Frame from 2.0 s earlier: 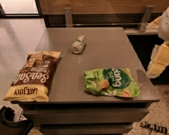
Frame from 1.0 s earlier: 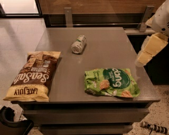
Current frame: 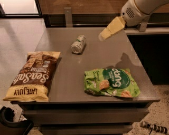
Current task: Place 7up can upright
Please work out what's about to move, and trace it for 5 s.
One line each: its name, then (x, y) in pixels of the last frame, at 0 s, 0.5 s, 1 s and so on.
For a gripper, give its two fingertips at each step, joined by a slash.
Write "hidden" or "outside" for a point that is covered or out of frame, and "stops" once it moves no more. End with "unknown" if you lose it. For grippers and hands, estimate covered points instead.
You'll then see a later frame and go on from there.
robot gripper with yellow fingers: (101, 39)/(127, 24) (97, 35)/(127, 27) (93, 31)/(126, 29) (90, 27)/(125, 31) (86, 24)/(122, 32) (80, 26)/(115, 34) (74, 28)/(109, 36) (70, 31)/(104, 38) (67, 33)/(100, 39) (69, 33)/(101, 41) (71, 33)/(102, 41)

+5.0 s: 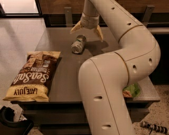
silver and green 7up can: (79, 44) (79, 44) (79, 44) (79, 44) (79, 44) (79, 44) (80, 44) (80, 44) (82, 41) (83, 38) (85, 32)
robot gripper with yellow fingers: (71, 33)/(102, 41) (69, 33)/(101, 41) (68, 33)/(100, 41) (67, 33)/(99, 41) (67, 35)/(99, 44) (68, 38)/(96, 46) (74, 42)/(88, 46) (74, 41)/(87, 46) (75, 39)/(88, 43) (77, 36)/(89, 40) (79, 29)/(92, 33)

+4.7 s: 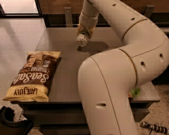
silver and green 7up can: (83, 37) (87, 30) (90, 22) (91, 16) (88, 15) (86, 19) (85, 24) (84, 29) (84, 31) (83, 32) (83, 33)
robot gripper with yellow fingers: (77, 35)/(90, 39) (80, 27)/(93, 29) (82, 19)/(95, 20) (83, 13)/(95, 13) (80, 12)/(88, 9) (78, 17)/(85, 13) (77, 23)/(84, 18) (77, 29)/(83, 23) (77, 31)/(83, 24) (76, 32)/(82, 25) (76, 33)/(82, 27)

